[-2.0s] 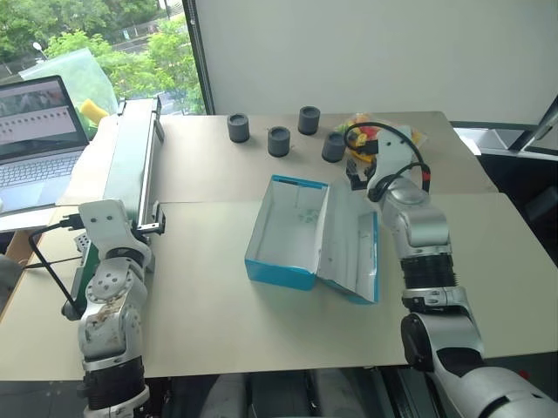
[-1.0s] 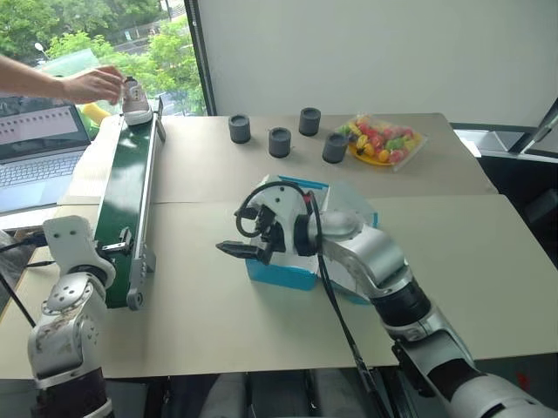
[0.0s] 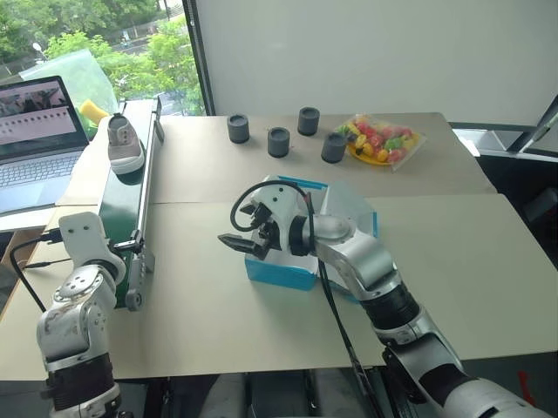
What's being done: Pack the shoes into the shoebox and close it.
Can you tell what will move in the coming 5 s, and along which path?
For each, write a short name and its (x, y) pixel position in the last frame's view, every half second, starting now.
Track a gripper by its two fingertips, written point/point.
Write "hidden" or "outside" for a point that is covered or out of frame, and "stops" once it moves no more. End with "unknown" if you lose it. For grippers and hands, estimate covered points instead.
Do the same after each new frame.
grey sneaker with white sole: (126, 145) (118, 174) (116, 198) (118, 202) (117, 200) (112, 201) (106, 206) (106, 204) (94, 202) (199, 206) (219, 210)
left gripper: (92, 225)/(137, 230) (94, 227)/(138, 233) (97, 229)/(138, 235) (99, 229)/(135, 234) (99, 228)/(131, 233) (96, 227)/(131, 230) (91, 226)/(138, 225) (89, 221)/(136, 223) (94, 219)/(121, 220) (184, 233)/(199, 238) (203, 237)/(211, 246)
right gripper: (218, 237)/(239, 208) (219, 233)/(241, 206) (217, 231)/(240, 206) (217, 229)/(241, 204) (219, 228)/(243, 203) (220, 228)/(244, 203) (220, 228)/(244, 203) (219, 228)/(243, 204) (219, 227)/(244, 204) (224, 153)/(235, 152) (235, 147)/(252, 169)

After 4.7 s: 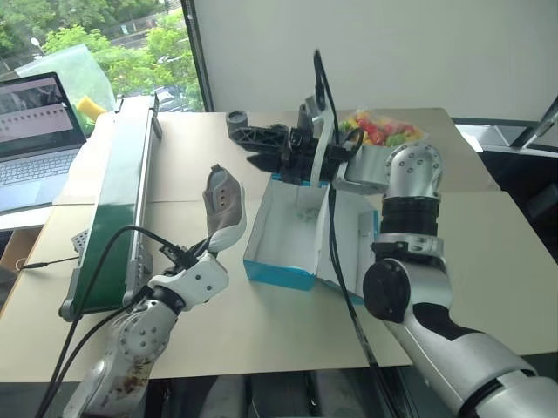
grey sneaker with white sole: (225, 209) (216, 211) (217, 207) (227, 198) (230, 192) (250, 183) (269, 175) (295, 225) (295, 242) (296, 243) (299, 245)
left gripper: (209, 235)/(218, 243) (199, 238)/(207, 247) (199, 236)/(205, 247) (208, 230)/(213, 243) (209, 229)/(216, 242) (208, 232)/(221, 248) (207, 235)/(227, 253) (203, 230)/(219, 251) (212, 230)/(228, 252) (126, 214)/(164, 220) (63, 213)/(115, 210)
right gripper: (229, 134)/(247, 158) (238, 155)/(255, 177) (239, 170)/(256, 191) (231, 173)/(248, 192) (233, 172)/(243, 180) (255, 167)/(262, 174) (276, 161)/(282, 167) (295, 209)/(299, 214) (291, 214)/(297, 219) (263, 215)/(276, 198) (237, 238)/(253, 203)

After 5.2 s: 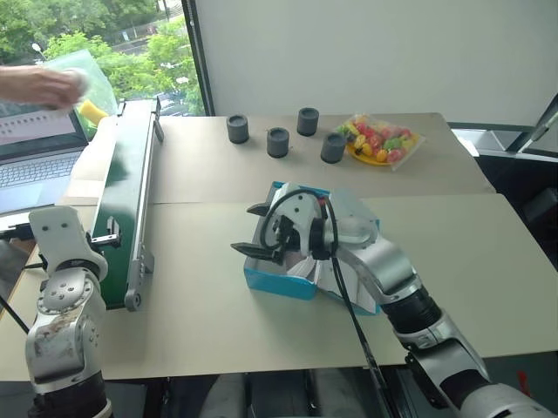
grey sneaker with white sole: (66, 90) (101, 111) (127, 132) (121, 158) (115, 185) (107, 210) (97, 215) (112, 172) (254, 176) (254, 178) (256, 161)
left gripper: (59, 220)/(112, 217) (64, 222)/(115, 221) (69, 223)/(119, 222) (71, 225)/(121, 226) (72, 226)/(122, 230) (82, 230)/(122, 238) (86, 226)/(116, 234) (103, 196)/(134, 199) (230, 201)/(263, 207) (229, 202)/(262, 209) (227, 196)/(268, 207)
right gripper: (231, 246)/(247, 210) (230, 242)/(247, 209) (228, 238)/(248, 207) (227, 235)/(248, 204) (225, 233)/(248, 201) (227, 230)/(250, 200) (228, 227)/(253, 197) (231, 210)/(255, 192) (243, 174)/(256, 192) (244, 177)/(252, 187) (248, 157)/(254, 165)

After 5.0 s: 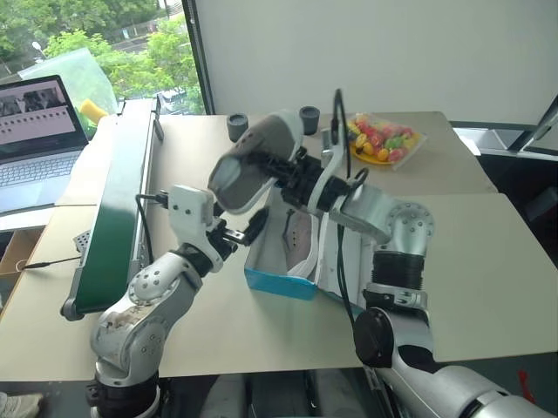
grey sneaker with white sole: (299, 246) (299, 246) (294, 246) (288, 245) (286, 244) (282, 244) (282, 244) (282, 244) (282, 244) (282, 244) (290, 243)
grey sneaker with white sole: (256, 161) (275, 172) (274, 213) (269, 238) (267, 238) (264, 239) (264, 239) (263, 239) (259, 242) (257, 244) (267, 243)
blue shoebox with hinged lid: (312, 246) (312, 246) (307, 244) (302, 243) (302, 242) (299, 241) (299, 241) (299, 241) (299, 241) (299, 241) (306, 240)
left gripper: (227, 196)/(268, 207) (210, 229)/(240, 259) (217, 237)/(244, 273) (221, 242)/(247, 281) (225, 243)/(250, 282) (229, 242)/(254, 281) stops
right gripper: (248, 157)/(254, 165) (279, 169)/(284, 176) (272, 212)/(278, 217) (265, 235)/(273, 238) (261, 216)/(270, 219) (261, 205)/(268, 208) (265, 209)/(272, 210) (269, 213)/(275, 213) (267, 219)/(272, 219) (250, 228)/(255, 228) (277, 173)/(282, 172)

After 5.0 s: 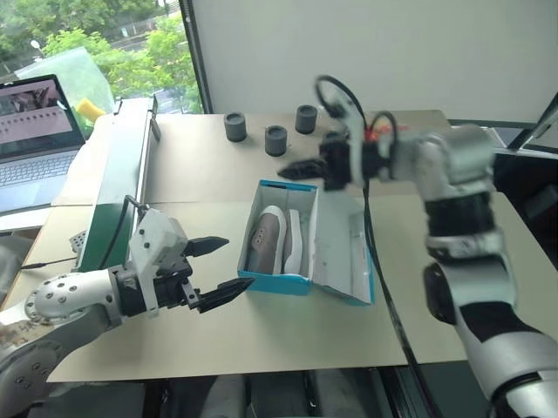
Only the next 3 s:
grey sneaker with white sole: (290, 243) (290, 243) (295, 238) (300, 232) hidden hidden hidden
grey sneaker with white sole: (267, 243) (267, 243) (272, 240) (278, 237) hidden hidden hidden
blue shoebox with hinged lid: (306, 240) (305, 240) (311, 232) (314, 223) (295, 226) (291, 226) (295, 229)
left gripper: (229, 240)/(255, 279) (234, 245)/(255, 284) (238, 241)/(258, 280) (241, 235)/(259, 275) (236, 236)/(258, 274) (231, 237)/(255, 274) (199, 215)/(234, 239)
right gripper: (277, 173)/(282, 172) (312, 278)/(319, 275) (340, 290)/(348, 285) (348, 247)/(355, 243) (282, 220)/(289, 216) (258, 220)/(264, 217) (261, 216)/(267, 213)

